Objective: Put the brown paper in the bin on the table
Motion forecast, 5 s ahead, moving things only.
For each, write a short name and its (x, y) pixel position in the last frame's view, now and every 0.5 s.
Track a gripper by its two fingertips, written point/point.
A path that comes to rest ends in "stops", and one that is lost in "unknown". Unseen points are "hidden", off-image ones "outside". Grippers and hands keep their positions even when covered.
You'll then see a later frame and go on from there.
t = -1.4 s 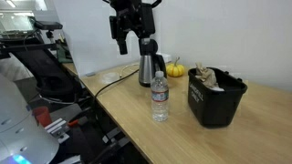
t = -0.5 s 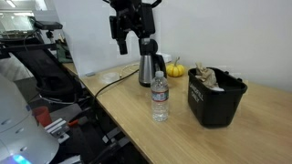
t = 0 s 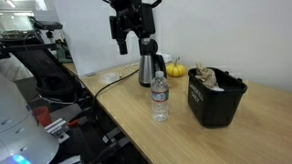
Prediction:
gripper: (145, 55)/(125, 55) (145, 55)/(125, 55) (145, 55)/(125, 55) (145, 55)/(125, 55) (145, 55)/(125, 55) (145, 54)/(126, 54) (175, 24)/(149, 34) (226, 18)/(190, 28) (223, 37)/(194, 40) (221, 57)/(193, 57) (220, 60)/(192, 58)

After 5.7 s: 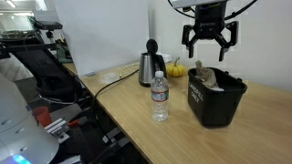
crumpled brown paper: (206, 76) (206, 76) (206, 76) (206, 76) (208, 77) (210, 78) (210, 73) (204, 50) (188, 48) (169, 68) (163, 79)
gripper: (221, 60)/(193, 58) (221, 61)/(192, 58) (218, 60)/(192, 57) (221, 75)/(196, 69) (221, 82)/(201, 77) (216, 82)/(208, 80) (214, 78)/(213, 77) (211, 48)/(209, 48) (189, 40)/(189, 40) (172, 70)/(172, 70) (167, 78)/(165, 77)

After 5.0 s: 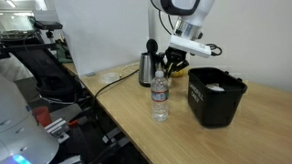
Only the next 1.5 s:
crumpled brown paper: (163, 79) (163, 82) (162, 86) (162, 88)
gripper: (167, 78)/(165, 77) (178, 79)/(165, 77) (184, 76)/(166, 73) (185, 75)/(165, 71)

